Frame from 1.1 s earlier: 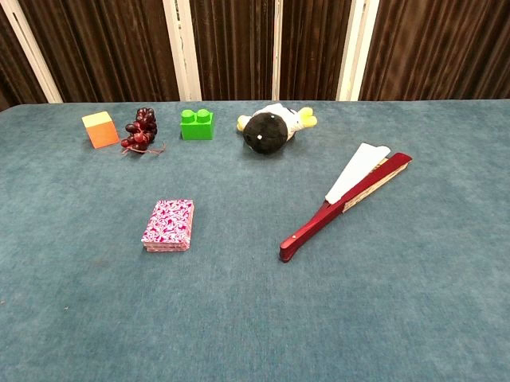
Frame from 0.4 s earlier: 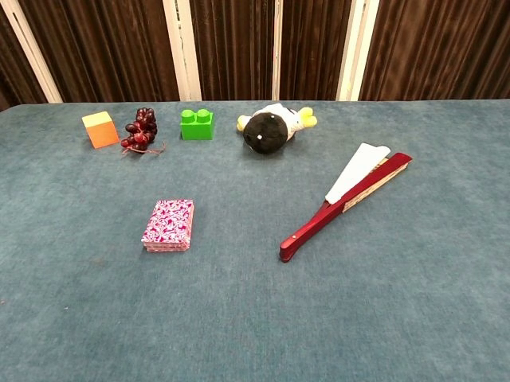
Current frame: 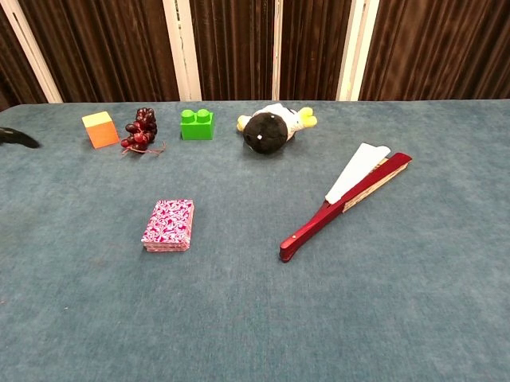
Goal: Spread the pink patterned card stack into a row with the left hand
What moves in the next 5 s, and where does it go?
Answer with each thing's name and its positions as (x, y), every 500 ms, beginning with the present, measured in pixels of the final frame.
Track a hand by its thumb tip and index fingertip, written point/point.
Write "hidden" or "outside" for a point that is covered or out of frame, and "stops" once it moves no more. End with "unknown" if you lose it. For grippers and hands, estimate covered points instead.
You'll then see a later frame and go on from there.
pink patterned card stack: (169, 224) (169, 224) (169, 224) (170, 223) (169, 214) (137, 205) (96, 234) (97, 236) (97, 239) (106, 233) (80, 230)
thin pink patterned card stack: (170, 228) (170, 228) (170, 228) (171, 226) (170, 218) (138, 210) (97, 238) (99, 241) (99, 243) (104, 243) (108, 242)
left robot hand: (0, 231)/(39, 146) (104, 247)/(149, 174) (147, 252)/(182, 184) (156, 255)/(187, 197) (158, 242)/(184, 190) (122, 235)/(153, 181) (80, 263)/(115, 209) (80, 266)/(116, 210) (74, 267)/(112, 211) (84, 262)/(117, 208) (58, 259)/(93, 205)

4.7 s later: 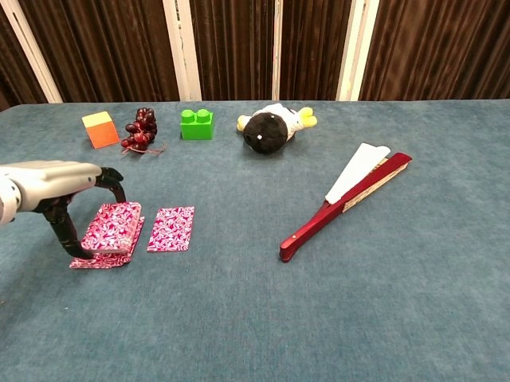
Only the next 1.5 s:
pink patterned card stack: (112, 228) (59, 232) (36, 241) (34, 246)
left robot hand: (92, 256)/(123, 203) (35, 261)/(73, 206) (5, 266)/(50, 210) (0, 258)/(37, 198)

